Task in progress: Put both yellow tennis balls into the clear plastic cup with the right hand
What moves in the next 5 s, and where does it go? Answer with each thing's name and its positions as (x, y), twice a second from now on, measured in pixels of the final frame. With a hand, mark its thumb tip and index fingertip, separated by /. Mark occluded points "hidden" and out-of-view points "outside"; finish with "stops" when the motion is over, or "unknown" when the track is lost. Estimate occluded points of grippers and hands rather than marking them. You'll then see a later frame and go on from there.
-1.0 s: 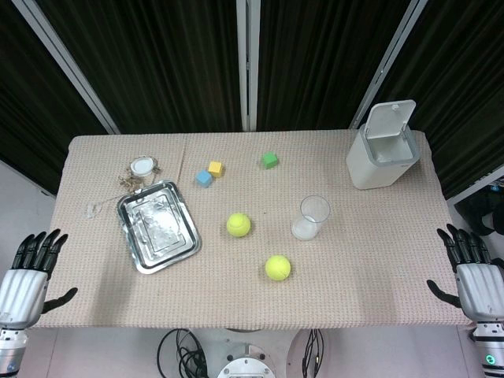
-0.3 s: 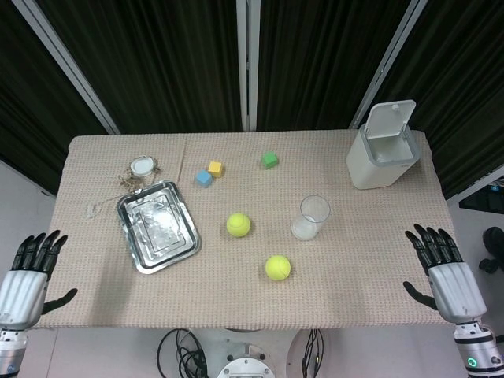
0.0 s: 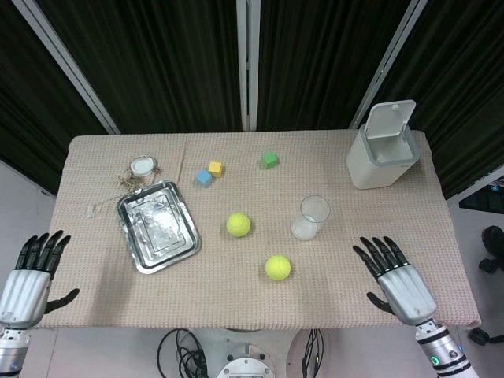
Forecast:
yellow tennis ball: (277, 268) (277, 268) (277, 268) (277, 268) (279, 245) (317, 198) (309, 202) (307, 224) stops
left robot hand: (78, 291)/(69, 236) (74, 293)/(65, 239) (73, 291)/(64, 238) (70, 292)/(59, 238) (68, 292)/(57, 239) (70, 291)/(60, 238) (70, 290)/(59, 235) (70, 290)/(59, 236) (64, 293)/(51, 239) (61, 294)/(46, 240) (57, 295)/(43, 242)
right robot hand: (368, 295)/(354, 247) (313, 297)/(285, 259) (295, 290)/(265, 255) (285, 282)/(265, 259) (284, 259)/(268, 236) (320, 212)/(309, 185) (318, 220)/(302, 175) (298, 228)/(278, 179) (252, 241)/(220, 199) (247, 242)/(219, 205) (246, 240)/(223, 209)

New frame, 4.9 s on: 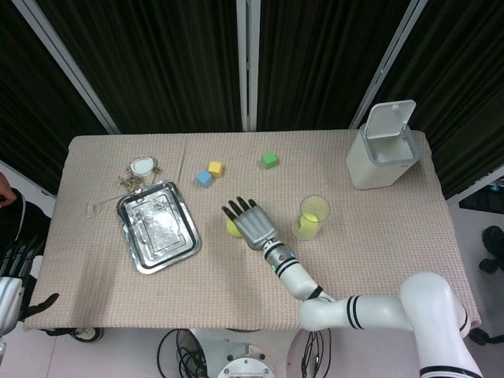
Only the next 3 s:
yellow tennis ball: (239, 225) (239, 228) (248, 199) (285, 189) (310, 195) (313, 203) (313, 213)
left robot hand: (58, 295)/(43, 242) (55, 295)/(40, 242) (56, 294)/(41, 242) (61, 293)/(48, 239) (65, 293)/(53, 238) (66, 293)/(55, 238) (68, 292)/(58, 238)
right robot hand: (247, 240)/(222, 208) (245, 240)/(228, 215) (255, 212)/(239, 184) (292, 202)/(278, 174) (317, 208)/(304, 180) (321, 214)/(306, 181) (323, 218)/(303, 166)

